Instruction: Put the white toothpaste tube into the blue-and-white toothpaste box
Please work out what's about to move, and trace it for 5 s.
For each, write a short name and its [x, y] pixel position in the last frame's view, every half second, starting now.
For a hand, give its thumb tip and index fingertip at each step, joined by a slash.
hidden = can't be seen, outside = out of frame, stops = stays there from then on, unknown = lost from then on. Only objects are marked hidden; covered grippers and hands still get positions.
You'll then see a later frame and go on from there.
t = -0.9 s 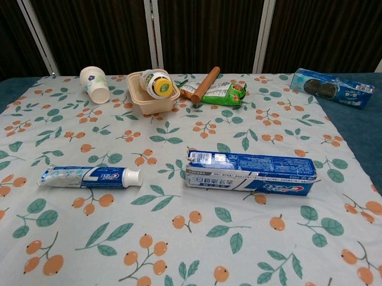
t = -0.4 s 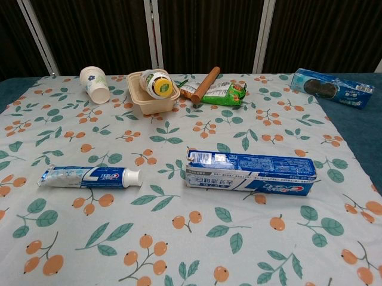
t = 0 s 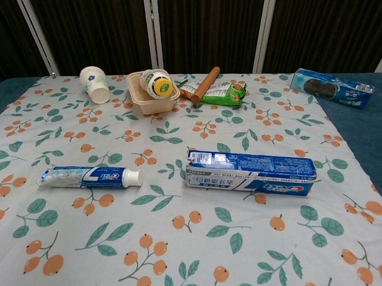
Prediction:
blue-and-white toothpaste box: [251, 173] [251, 173] [248, 173] [221, 166] [219, 175] [219, 177] [221, 180] [233, 153] [250, 136] [259, 127] [271, 119]
left robot hand: outside outside outside outside outside outside outside outside [32, 177]/[58, 140] [63, 185]/[80, 159] [70, 181]/[75, 162]
right robot hand: outside outside [298, 205]/[270, 150] [264, 194]/[241, 142] [247, 192]/[224, 139] [223, 201]/[203, 152] [219, 193]/[207, 155] [229, 166]/[218, 126] [243, 148]/[233, 108] [250, 140]/[241, 100] [260, 132]/[251, 91]

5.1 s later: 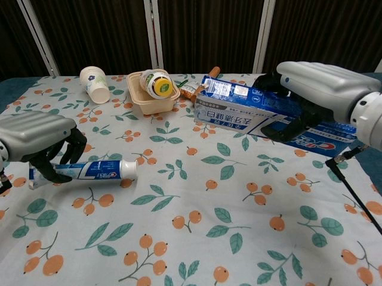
blue-and-white toothpaste box: [274, 117] [288, 111] [289, 112] [293, 108] [293, 105] [297, 97] [307, 63] [362, 36] hidden hidden hidden
white-and-blue toothpaste tube: [84, 172] [109, 95] [128, 50] [146, 54] [177, 53] [205, 46] hidden hidden hidden hidden hidden
left robot hand: [70, 179]/[73, 162] [90, 101]/[91, 82] [107, 53]/[111, 35] [125, 55]/[130, 38] [158, 55]/[162, 37] [187, 49]/[195, 29] outside outside outside outside outside
right robot hand: [263, 130]/[254, 89] [274, 124]/[268, 83] [275, 125]/[270, 84] [279, 120]/[275, 78] [279, 119]/[277, 76] [282, 108]/[286, 63] [297, 69]/[317, 24] [347, 8]/[369, 0] outside outside outside

